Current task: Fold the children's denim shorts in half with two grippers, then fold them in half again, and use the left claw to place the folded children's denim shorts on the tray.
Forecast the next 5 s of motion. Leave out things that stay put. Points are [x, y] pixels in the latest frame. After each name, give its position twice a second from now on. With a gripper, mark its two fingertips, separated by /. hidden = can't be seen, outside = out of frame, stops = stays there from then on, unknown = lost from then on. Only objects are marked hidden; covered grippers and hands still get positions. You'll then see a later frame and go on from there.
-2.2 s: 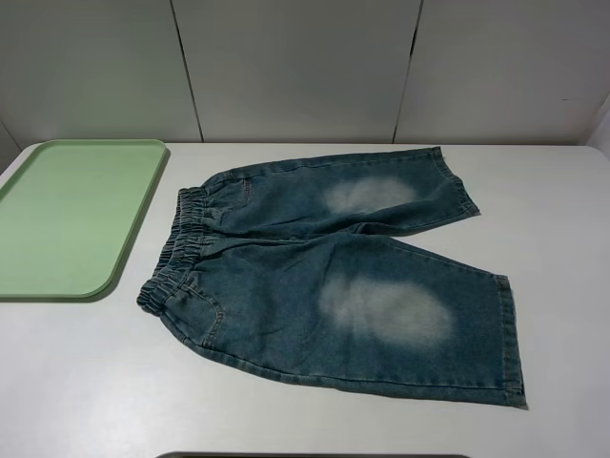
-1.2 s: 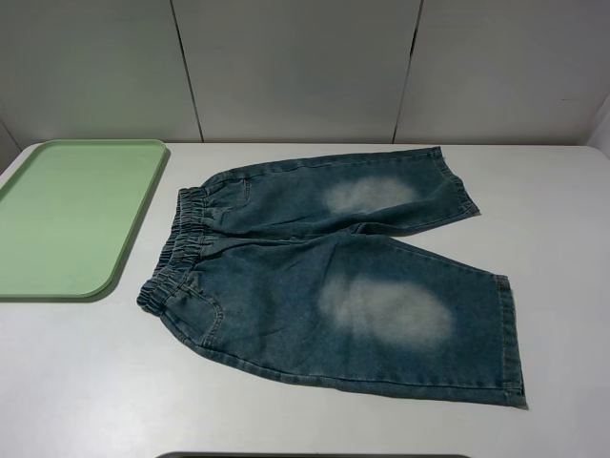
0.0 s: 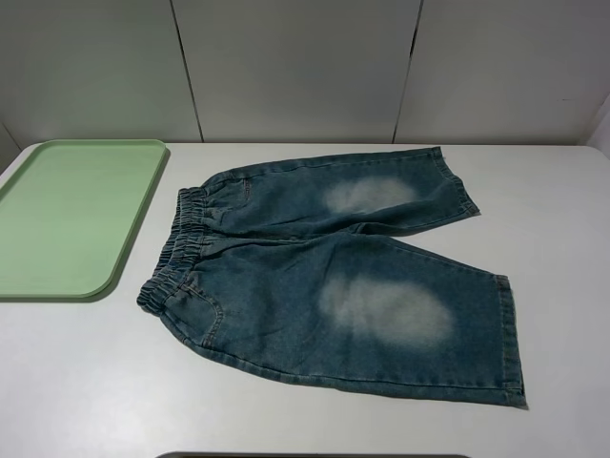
left gripper: outside outside [30, 209]/[21, 366] [101, 230]/[90, 394] [147, 250]/[138, 377] [194, 271]/[187, 359] [203, 296]/[193, 364] [200, 302]/[191, 364] stops
right gripper: outside outside [565, 225]/[526, 327] [490, 270]/[477, 374] [488, 278]/[476, 382] [486, 286]/[475, 389] [482, 291]/[469, 394] [485, 320]/[469, 418] [482, 347]/[472, 435] [479, 358]/[473, 439] [477, 365]/[472, 442]

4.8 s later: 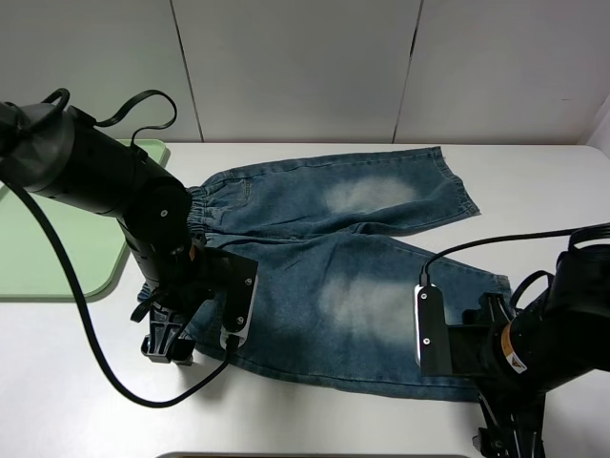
blue denim shorts: [338, 277] [338, 277] [338, 277] [338, 277] [338, 277] [339, 276] [339, 275] [332, 265] [326, 255] [331, 240] [335, 226]
left gripper: [200, 302]/[192, 363] [200, 302]/[192, 363] [200, 302]/[192, 363] [200, 304]/[193, 359] [202, 314]/[198, 348] [205, 315]/[202, 333] [208, 310]/[206, 316] [196, 302]/[194, 308] [185, 293]/[183, 299] [190, 269]/[188, 275] [194, 246]/[193, 252]
right gripper: [478, 364]/[473, 441] [475, 370]/[470, 443] [470, 377]/[466, 427] [463, 387]/[459, 403] [461, 388]/[459, 397] [462, 390]/[460, 397] [465, 390]/[463, 396] [475, 357]/[474, 364] [486, 322]/[485, 329] [497, 258]/[497, 264] [505, 195]/[505, 202]

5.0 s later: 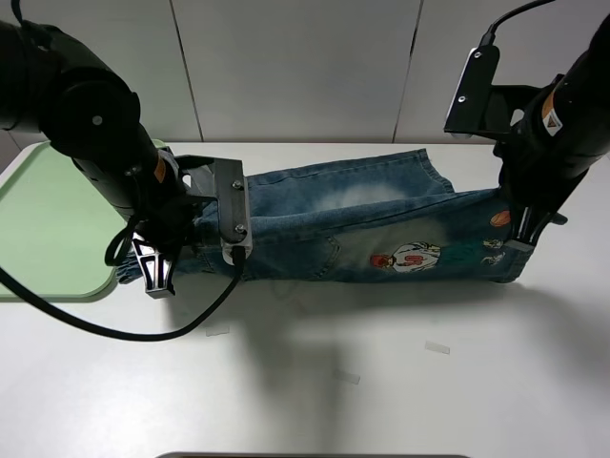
blue denim shorts: [335, 227] [334, 217] [320, 203] [318, 198] [316, 195] [315, 193] [315, 193] [309, 207] stops
left gripper: [194, 247]/[193, 253] [195, 231]/[193, 236] [194, 199]/[192, 205] [201, 207]/[199, 211] [206, 202]/[204, 207] [208, 195]/[206, 200] [208, 195]/[206, 199] [201, 186]/[202, 213] [200, 178]/[216, 209] [193, 179]/[212, 213] [176, 180]/[204, 214]
right gripper: [508, 198]/[508, 205] [473, 161]/[474, 168] [460, 143]/[462, 149] [453, 134]/[456, 140] [442, 129]/[445, 135] [437, 131]/[440, 136] [434, 130]/[437, 136] [434, 121]/[441, 141] [427, 122]/[442, 141] [425, 122]/[441, 144] [448, 127]/[464, 151]

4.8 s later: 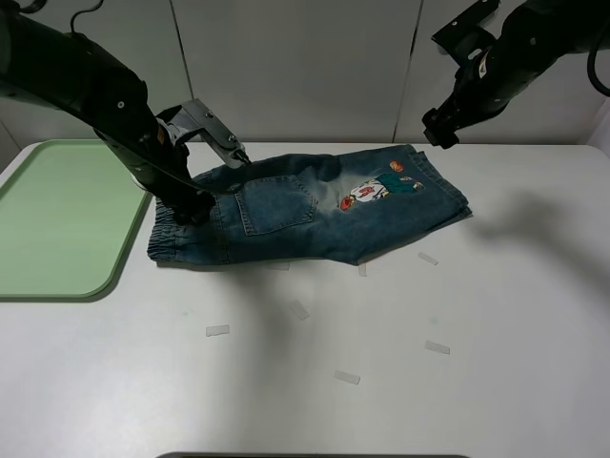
left gripper: [181, 181]/[204, 219] [168, 178]/[204, 208] [160, 176]/[204, 202] [160, 176]/[204, 202] [160, 176]/[204, 202] [160, 176]/[204, 202] [155, 180]/[207, 205] [138, 190]/[199, 205] [113, 203]/[184, 202] [111, 217]/[181, 204] [144, 232]/[202, 214]
right gripper: [424, 122]/[443, 148] [483, 135]/[494, 154] [518, 143]/[525, 158] outside outside outside outside outside outside outside outside

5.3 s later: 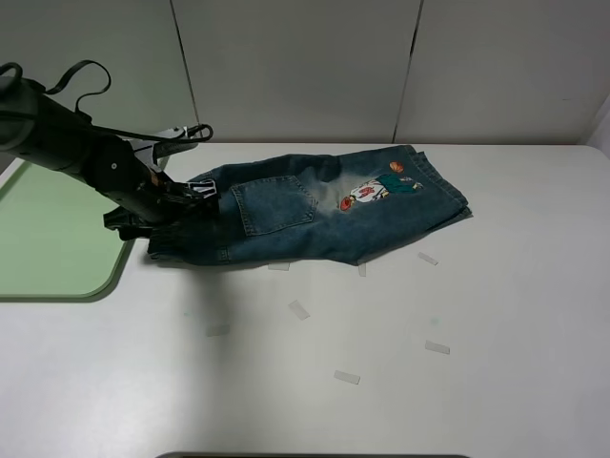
blue denim shorts: [305, 207] [308, 207] [313, 205] [291, 211] [249, 217] [204, 219] [197, 224] [223, 228] [249, 232] [258, 233] [264, 234]
left gripper: [157, 237]/[213, 219] [168, 234]/[210, 221] [188, 227]/[197, 223] [159, 214]/[167, 211] [113, 189]/[121, 187] [64, 165]/[72, 162] [74, 160]/[82, 157] [142, 164]/[150, 161] [211, 168]/[218, 165] [239, 171]/[246, 168] [220, 177]/[271, 158]

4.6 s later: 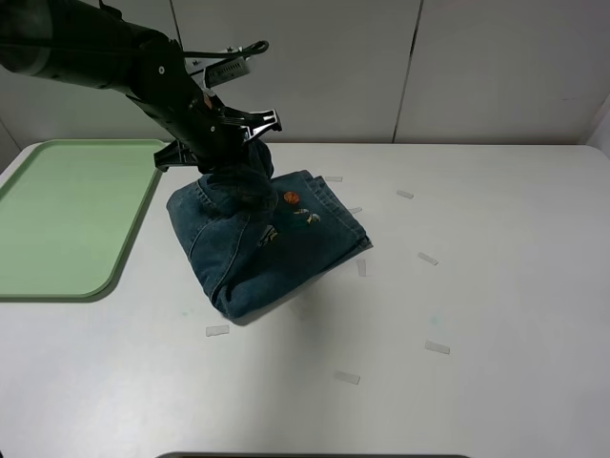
blue denim shorts: [259, 233] [266, 235] [266, 235] [267, 236] [267, 236] [269, 235] [272, 235] [254, 237] [186, 237] [106, 230] [64, 217]
left gripper: [241, 171]/[249, 168] [211, 179]/[277, 156] [184, 206]/[256, 182] [170, 231]/[243, 206] [185, 251]/[249, 221] [198, 249]/[250, 220] [213, 240]/[236, 227] [198, 224]/[205, 220] [130, 204]/[138, 200] [47, 191]/[55, 187] outside

